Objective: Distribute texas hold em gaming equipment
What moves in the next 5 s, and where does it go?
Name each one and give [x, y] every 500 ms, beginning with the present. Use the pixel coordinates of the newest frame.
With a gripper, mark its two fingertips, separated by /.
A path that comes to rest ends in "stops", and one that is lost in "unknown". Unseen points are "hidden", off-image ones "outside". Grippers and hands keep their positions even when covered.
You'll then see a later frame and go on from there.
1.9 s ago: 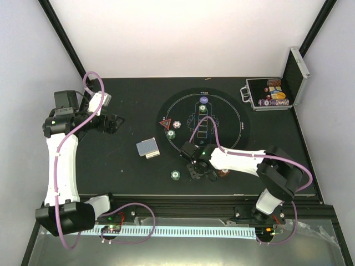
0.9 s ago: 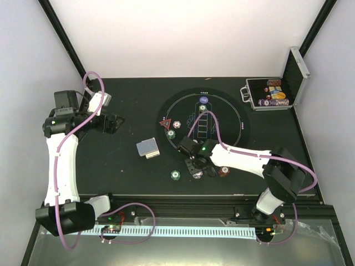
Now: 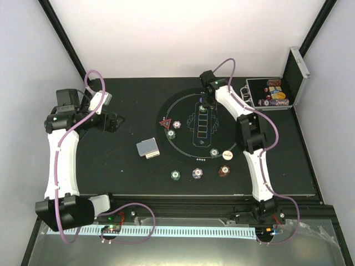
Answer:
right gripper: [206, 107]/[215, 105] [208, 108]/[216, 106] [212, 104]/[221, 102] [200, 143]/[211, 140] [190, 177]/[202, 172] [193, 176]/[201, 172] [193, 176]/[201, 172] [193, 176]/[201, 172] [193, 175]/[201, 171] [201, 160]/[209, 157] [215, 145]/[224, 144]

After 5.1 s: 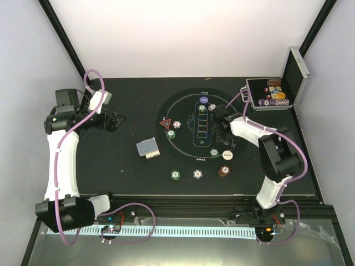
right gripper: [220, 142]/[228, 141] [219, 141]/[228, 140] [219, 140]/[228, 139] [220, 141]/[231, 140] [218, 167]/[230, 167] [219, 171]/[229, 170] [220, 171]/[229, 170] [220, 171]/[229, 170] [213, 158]/[221, 157] [183, 135]/[191, 133] [178, 134]/[187, 131]

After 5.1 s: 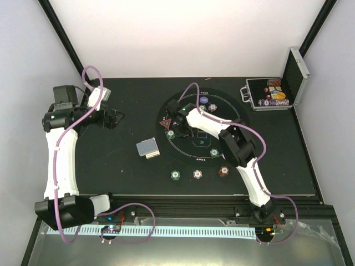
right gripper: [177, 134]/[186, 131] [177, 134]/[185, 131] [176, 134]/[186, 131] [185, 137]/[195, 134] [210, 159]/[221, 157] [219, 170]/[229, 169] [219, 172]/[229, 171] [219, 171]/[229, 171] [219, 168]/[228, 167] [214, 142]/[222, 141] [215, 109]/[223, 108]

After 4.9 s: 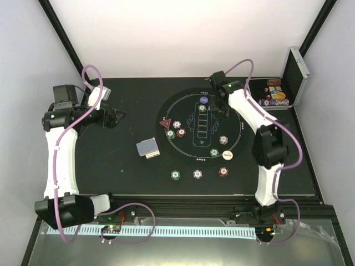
red poker chips: [224, 172] [224, 172] [224, 172] [224, 172] [224, 172] [224, 172] [224, 172] [224, 172] hidden [237, 141] [236, 141]
left gripper: [125, 114]/[118, 125] [125, 114]/[118, 124] [125, 114]/[118, 124] [125, 114]/[118, 124] [125, 115]/[118, 126] [126, 116]/[119, 127] [126, 117]/[119, 127] [126, 117]/[119, 127] [127, 117]/[119, 128] [127, 124]/[117, 133] [129, 137]/[117, 145]
right gripper: [214, 110]/[222, 109] [218, 107]/[227, 106] [218, 106]/[227, 105] [220, 108]/[230, 107] [217, 146]/[227, 146] [218, 168]/[229, 169] [218, 171]/[229, 172] [219, 171]/[228, 172] [219, 166]/[228, 167] [230, 145]/[238, 147] [232, 140]/[241, 142]

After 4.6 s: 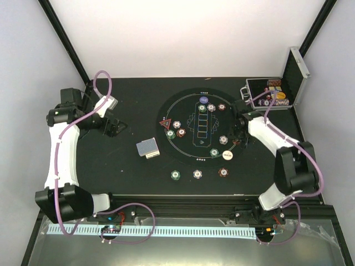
left gripper: [127, 125]/[117, 135] [130, 142]/[118, 148] [138, 145]/[129, 155] [144, 142]/[138, 156] [144, 141]/[141, 157] [143, 140]/[143, 158] [143, 139]/[144, 158] [143, 139]/[145, 158] stops
right gripper: [232, 140]/[241, 141] [232, 140]/[241, 142] [224, 129]/[241, 133] [206, 143]/[227, 144] [199, 150]/[221, 150] [197, 152]/[218, 152] stops

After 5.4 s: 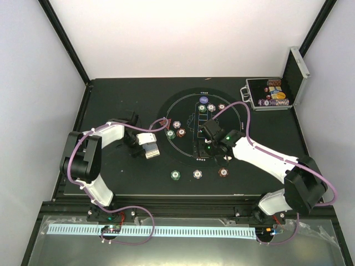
blue-backed card deck: [148, 146] [146, 146] [146, 146] [152, 145] [157, 149] [159, 151] [159, 158] [158, 156] stops
left gripper: [142, 140]/[145, 154] [140, 141]/[143, 154] [140, 141]/[143, 154] [145, 140]/[148, 153] [150, 143]/[152, 156] [151, 144]/[154, 157] [155, 150]/[158, 163] [154, 151]/[155, 164] stops
right gripper: [195, 155]/[215, 154] [187, 152]/[205, 150] [180, 149]/[193, 145] [174, 149]/[175, 139] [165, 150]/[165, 141] [164, 151]/[165, 144] [158, 155]/[162, 150] stops

